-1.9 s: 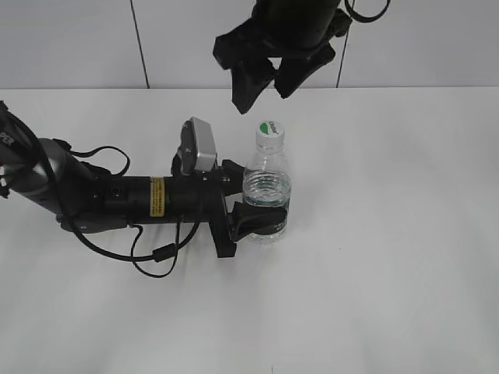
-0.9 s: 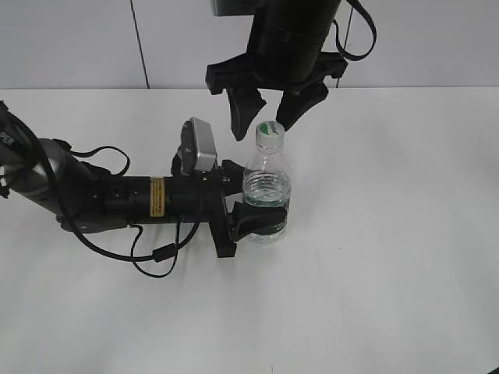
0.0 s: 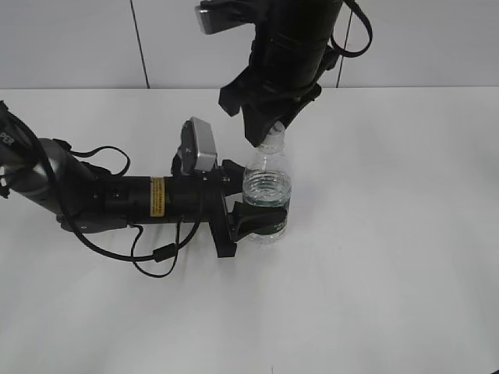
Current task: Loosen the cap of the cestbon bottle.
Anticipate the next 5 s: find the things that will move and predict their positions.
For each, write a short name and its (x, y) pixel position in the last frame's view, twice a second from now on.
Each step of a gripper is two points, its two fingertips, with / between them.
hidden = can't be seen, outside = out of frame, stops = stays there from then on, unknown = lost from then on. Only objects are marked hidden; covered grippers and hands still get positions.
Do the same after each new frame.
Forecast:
white bottle cap with green logo: (271, 132) hidden hidden hidden hidden (416, 108) (409, 135) (395, 178) (373, 202) (368, 210) (367, 211)
robot's left gripper: (276, 192)/(283, 215) (276, 192)/(283, 215) (276, 191)/(283, 214) (275, 191)/(283, 214) (275, 191)/(283, 214) (275, 190)/(282, 213) (275, 189)/(282, 212) (274, 187)/(282, 210) (274, 183)/(282, 205) stops
robot's right gripper: (258, 139)/(276, 128) (269, 144)/(264, 125) (270, 143)/(263, 124) (272, 101)/(265, 80) (287, 94)/(287, 73) (364, 89)/(376, 77) (392, 148)/(407, 139) (380, 184)/(395, 176) (358, 205)/(374, 200) (354, 211)/(371, 205) (349, 216)/(379, 205)

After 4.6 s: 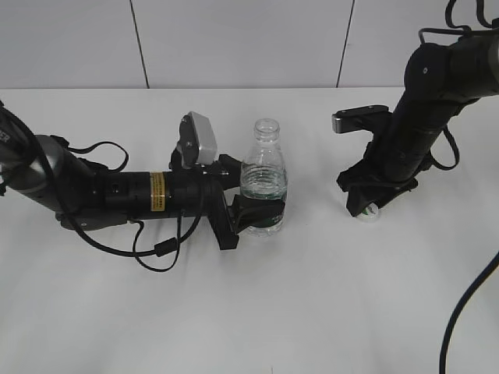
robot's left gripper: (273, 181)/(282, 203) (270, 183)/(279, 208) (249, 194)/(254, 228) (214, 180)/(219, 210) (148, 138)/(166, 164) (51, 118)/(86, 138) (8, 118)/(48, 136) outside/(12, 165) outside outside outside
robot's right gripper: (353, 212)/(373, 205) (350, 215)/(379, 204) (354, 222)/(383, 211) (357, 217)/(387, 205) (353, 150)/(384, 138) (380, 112)/(411, 95) (420, 109)/(455, 94) (464, 97)/outside (493, 53)/outside outside outside

